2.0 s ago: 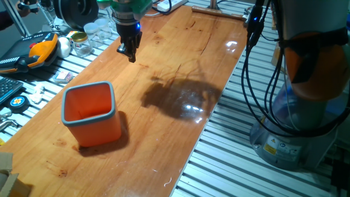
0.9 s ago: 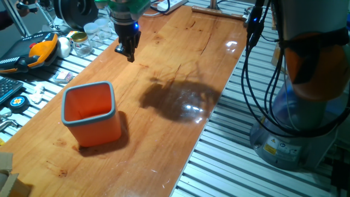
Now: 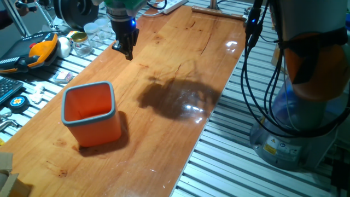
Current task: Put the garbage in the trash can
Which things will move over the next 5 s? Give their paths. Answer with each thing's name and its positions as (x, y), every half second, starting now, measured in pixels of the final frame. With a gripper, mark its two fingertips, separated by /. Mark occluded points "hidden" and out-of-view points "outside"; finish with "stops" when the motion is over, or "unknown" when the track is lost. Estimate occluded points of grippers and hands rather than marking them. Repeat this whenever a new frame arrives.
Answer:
gripper: (129, 58)/(129, 58) (128, 54)/(128, 54) (128, 53)/(128, 53) stops

